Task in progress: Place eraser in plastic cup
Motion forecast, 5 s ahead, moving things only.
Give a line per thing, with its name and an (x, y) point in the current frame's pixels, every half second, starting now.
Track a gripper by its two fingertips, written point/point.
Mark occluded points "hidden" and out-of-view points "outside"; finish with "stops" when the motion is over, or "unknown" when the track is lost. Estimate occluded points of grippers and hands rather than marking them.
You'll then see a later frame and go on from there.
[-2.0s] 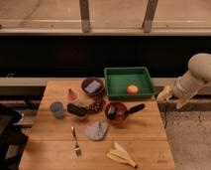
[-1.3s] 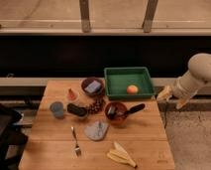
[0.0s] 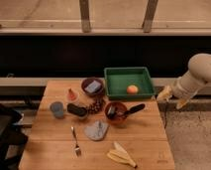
robot's right gripper: (160, 98)/(181, 107) (150, 93)/(171, 98) (128, 88)/(147, 89) (99, 95)/(118, 91) (93, 98)/(113, 93) (92, 98)/(112, 92) (76, 98)/(94, 90) (64, 102)/(82, 93) (59, 106)/(77, 96) (60, 106)/(77, 96) (61, 109)/(78, 99)

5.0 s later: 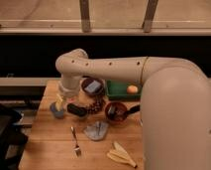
black eraser: (77, 110) (77, 110) (77, 110) (77, 110) (77, 111) (76, 110) (77, 108) (72, 104) (65, 101) (59, 98) (52, 99)
robot's right gripper: (61, 109)/(78, 99) (60, 109)/(78, 100) (62, 111)/(79, 102) (63, 113)/(80, 103) (67, 113)/(77, 107) (71, 110)/(72, 109) (73, 106)/(74, 105) (72, 100)/(73, 100) (65, 96)/(67, 96) (54, 93)/(55, 93) (46, 93)/(48, 92)

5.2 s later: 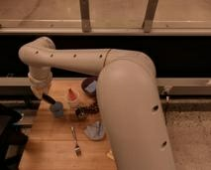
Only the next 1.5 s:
black eraser: (49, 99) (50, 103) (52, 105) (54, 107)
robot's right gripper: (44, 95)/(46, 94) (45, 99)/(47, 98) (47, 101)/(48, 100) (50, 103)/(51, 102)

